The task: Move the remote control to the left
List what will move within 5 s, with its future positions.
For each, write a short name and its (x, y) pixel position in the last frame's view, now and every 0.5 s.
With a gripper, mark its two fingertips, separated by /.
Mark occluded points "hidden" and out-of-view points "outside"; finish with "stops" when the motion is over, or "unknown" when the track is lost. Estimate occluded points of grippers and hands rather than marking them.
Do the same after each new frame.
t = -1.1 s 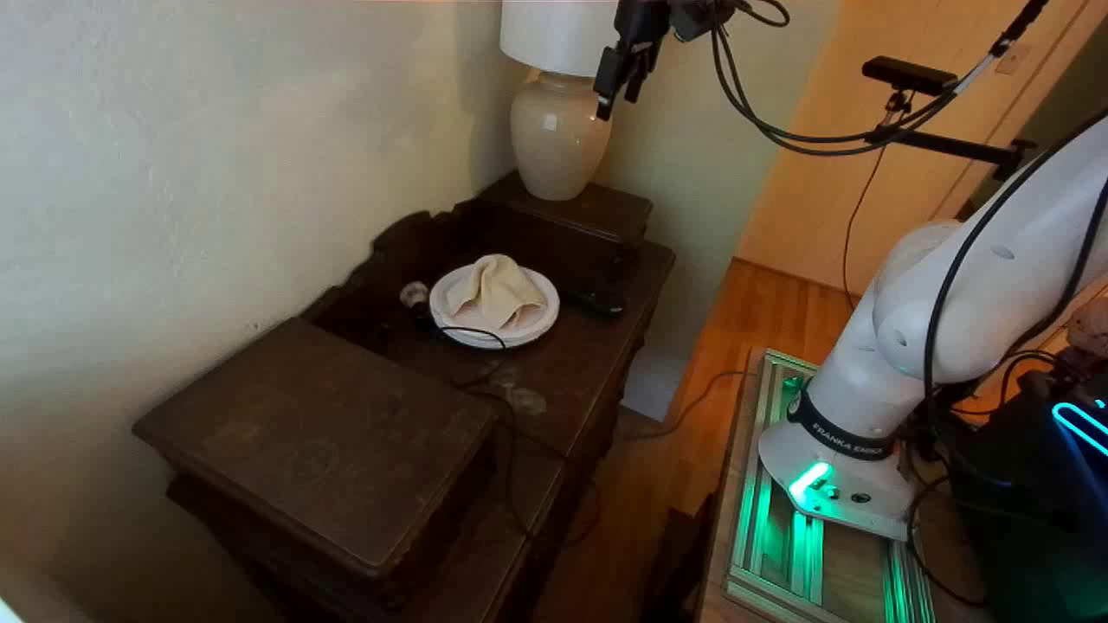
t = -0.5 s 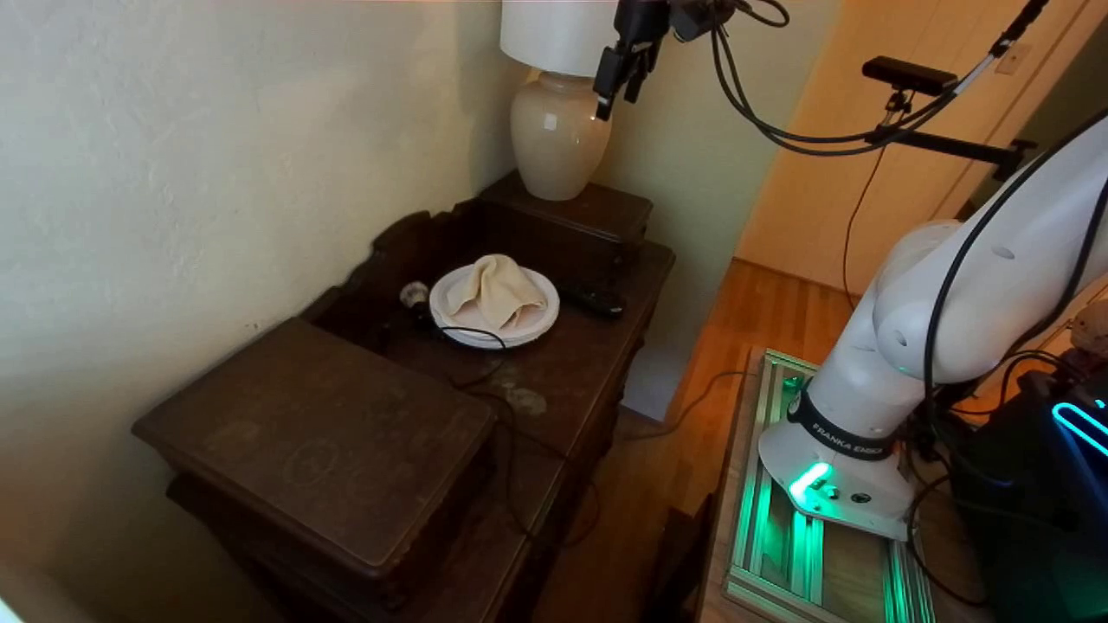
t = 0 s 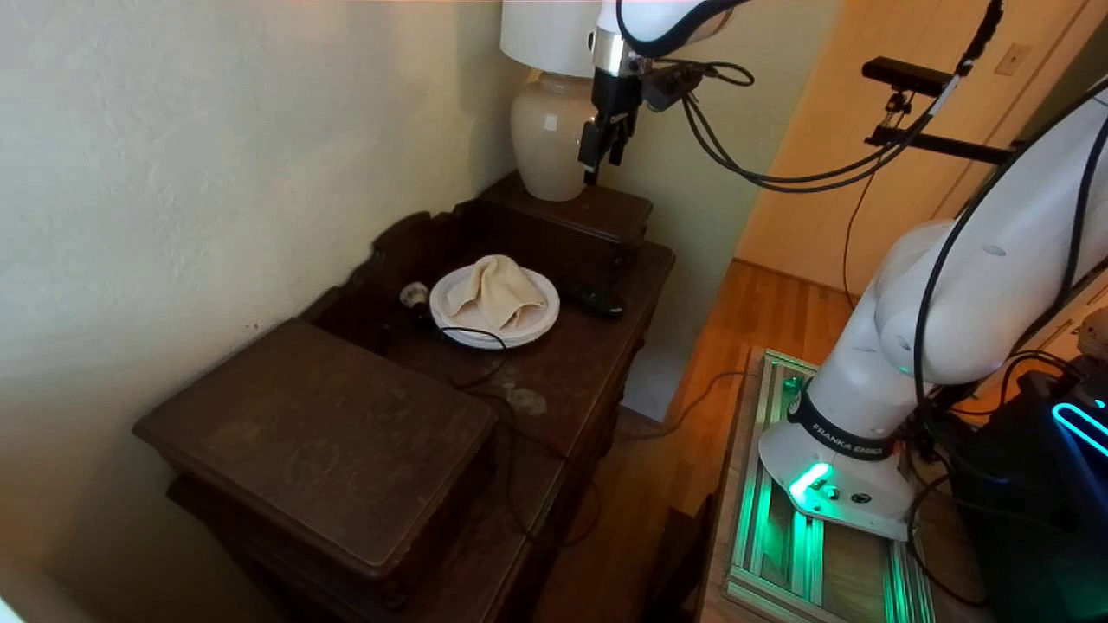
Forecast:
black remote control: (589, 299) (589, 299) (589, 299) (589, 299) (589, 299) (589, 299) (589, 301) (592, 287) (597, 270) (582, 272) (547, 295)
gripper: (614, 163)/(591, 182) (605, 220)/(584, 239) (603, 228)/(583, 247) (603, 237)/(586, 256) (603, 255)/(586, 274) (605, 278)/(588, 298) (605, 287)/(588, 308) (601, 294)/(590, 308) (612, 267)/(600, 282) (600, 251)/(596, 273) (549, 284)/(559, 313)

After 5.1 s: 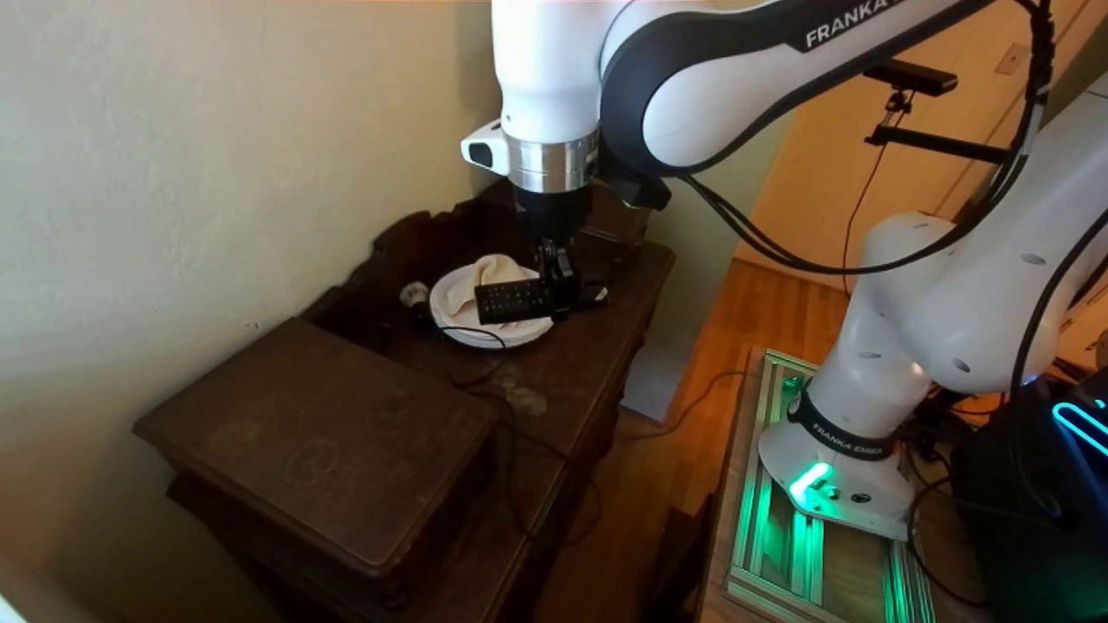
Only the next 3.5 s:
black remote control: (542, 298) (497, 316) (452, 334) (407, 352) (373, 373) (362, 391) stops
gripper: (548, 284)/(558, 314) (543, 285)/(553, 314) (482, 309)/(492, 336) (420, 339)/(428, 367) (384, 357)/(391, 385) (369, 364)/(378, 400) (366, 331)/(375, 379) (426, 223)/(414, 270)

